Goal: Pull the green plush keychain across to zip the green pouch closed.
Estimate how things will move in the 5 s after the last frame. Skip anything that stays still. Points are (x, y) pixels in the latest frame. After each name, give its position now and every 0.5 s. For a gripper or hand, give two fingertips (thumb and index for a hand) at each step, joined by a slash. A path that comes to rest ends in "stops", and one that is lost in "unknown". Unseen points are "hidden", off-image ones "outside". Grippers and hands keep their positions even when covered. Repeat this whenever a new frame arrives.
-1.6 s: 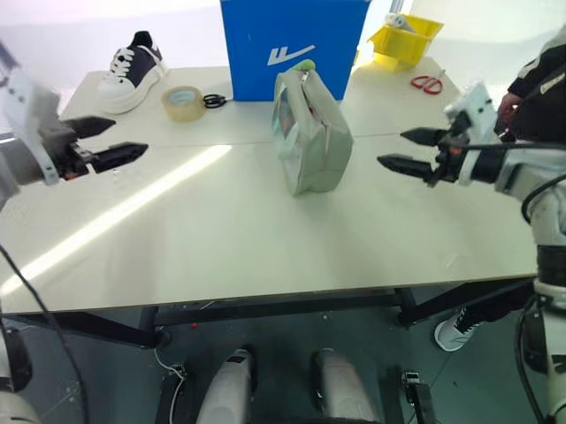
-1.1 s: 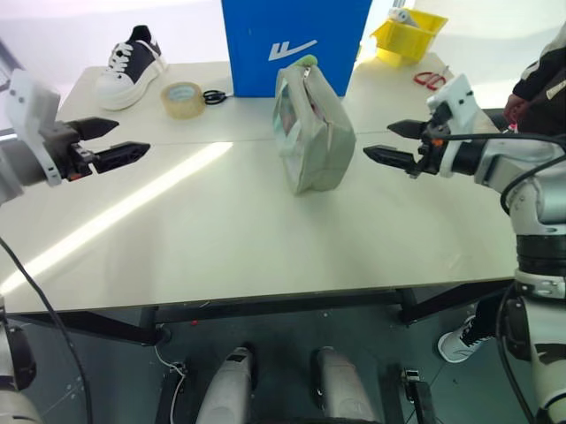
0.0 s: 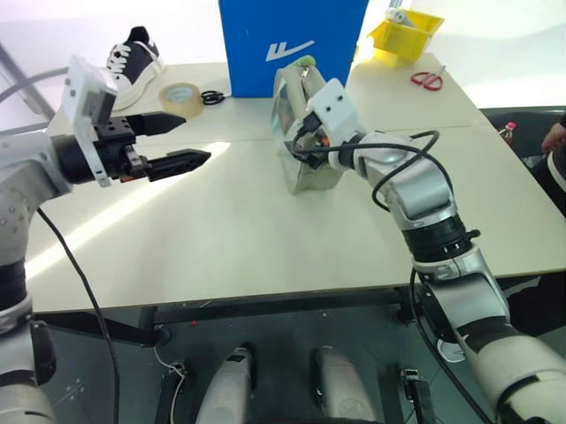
green pouch: (310, 130) (296, 141) (283, 153) (275, 163) (277, 163) (283, 165) (278, 163) stops
green plush keychain: (302, 64) (264, 89) (226, 115) (205, 131) (207, 131) (207, 143) (203, 140) (206, 128) (208, 128) (207, 123) (214, 117)
left gripper: (187, 120)/(211, 155) (177, 115)/(204, 149) (168, 111)/(196, 143) (164, 110)/(192, 141) (163, 110)/(192, 142) (162, 110)/(191, 141) (179, 141)/(207, 162) (193, 132)/(197, 135) (189, 114)/(196, 118) (202, 118)/(219, 127) (215, 116)/(219, 122)
right gripper: (298, 126)/(285, 143) (310, 132)/(298, 146) (321, 139)/(312, 150) (328, 145)/(321, 160) (316, 141)/(311, 165) (329, 145)/(323, 155) (321, 144)/(315, 154) stops
human hand: (548, 148)/(541, 153) (547, 149)/(540, 153) (546, 150)/(539, 154) (545, 151)/(539, 156) (539, 137)/(532, 143) (527, 132)/(519, 137) (544, 149)/(537, 155) (533, 138)/(527, 144) (530, 135)/(523, 141) (541, 150)/(534, 156) (533, 143)/(526, 149)

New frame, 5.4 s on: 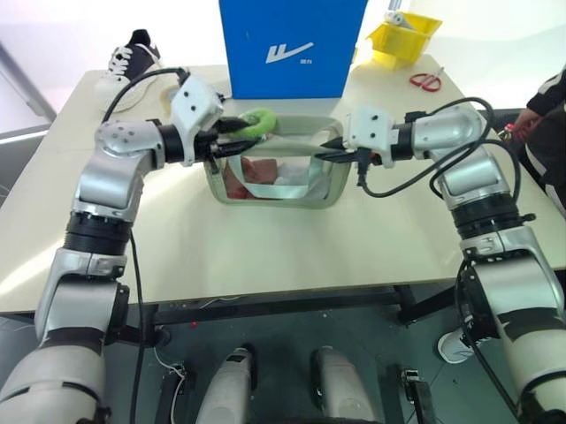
green pouch: (278, 162) (273, 165) (267, 168) (259, 172) stops
green plush keychain: (252, 125) (242, 125) (231, 125) (221, 125) (219, 123) (217, 122) (270, 107) (337, 141) (343, 172) stops
left gripper: (250, 123)/(257, 141) (230, 138)/(237, 152) (210, 154)/(216, 163) (194, 164)/(199, 170) (193, 165)/(198, 170) (192, 165)/(197, 170) (194, 165)/(200, 171) (196, 169)/(202, 175) stops
right gripper: (320, 145)/(314, 155) (315, 147)/(309, 158) (310, 150)/(304, 161) (287, 147)/(287, 169) (258, 138)/(258, 154) (230, 129)/(229, 139) (280, 99)/(276, 107) (378, 121)/(371, 128) (352, 162)/(345, 179) (361, 148)/(344, 179) (348, 161)/(341, 174)
human hand: (522, 133)/(514, 139) (520, 133)/(513, 138) (519, 132)/(512, 137) (520, 134)/(513, 139) (521, 135)/(514, 141) (522, 137)/(515, 142) (526, 138)/(519, 144) (530, 141)/(523, 147) (533, 144)/(526, 149) (529, 138)/(522, 144) (532, 143)/(524, 148)

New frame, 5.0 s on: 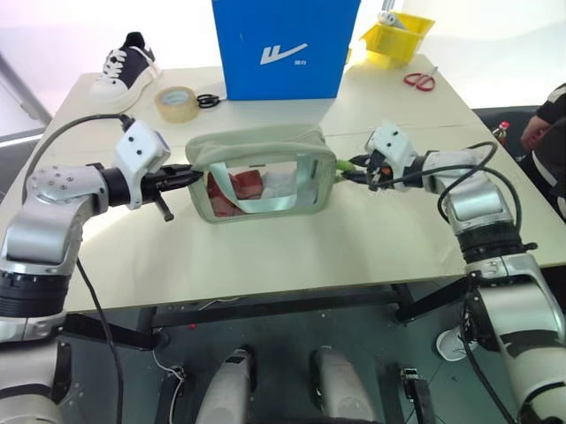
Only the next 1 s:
green plush keychain: (343, 170) (340, 185) (338, 193)
right gripper: (348, 161)/(341, 174) (347, 184)/(341, 189) (353, 174)/(341, 199)

